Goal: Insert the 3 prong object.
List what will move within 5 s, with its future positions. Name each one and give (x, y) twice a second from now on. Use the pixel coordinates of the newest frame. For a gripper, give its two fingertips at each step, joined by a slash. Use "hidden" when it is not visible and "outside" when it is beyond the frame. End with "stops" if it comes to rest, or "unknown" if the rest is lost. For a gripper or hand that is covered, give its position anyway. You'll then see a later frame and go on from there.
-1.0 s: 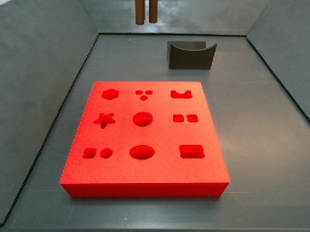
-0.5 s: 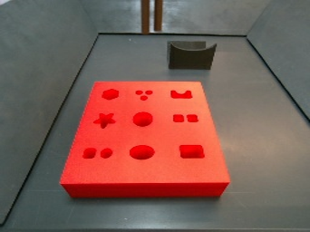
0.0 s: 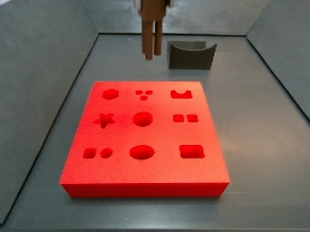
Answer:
brown three-prong peg: (153, 22) (146, 38) (141, 46) (145, 52) (147, 57) (148, 61) (146, 65) (142, 69) (142, 71) (146, 74) (146, 82)
gripper: (165, 5)/(140, 7) (157, 25)/(137, 30) (152, 35)/(131, 39) (156, 44)/(137, 49) (156, 47)/(138, 52) (158, 53)/(140, 58) (155, 55)/(137, 60) (151, 59)/(133, 64) (152, 60)/(134, 65) (159, 62)/(140, 67) (154, 77)/(137, 81)

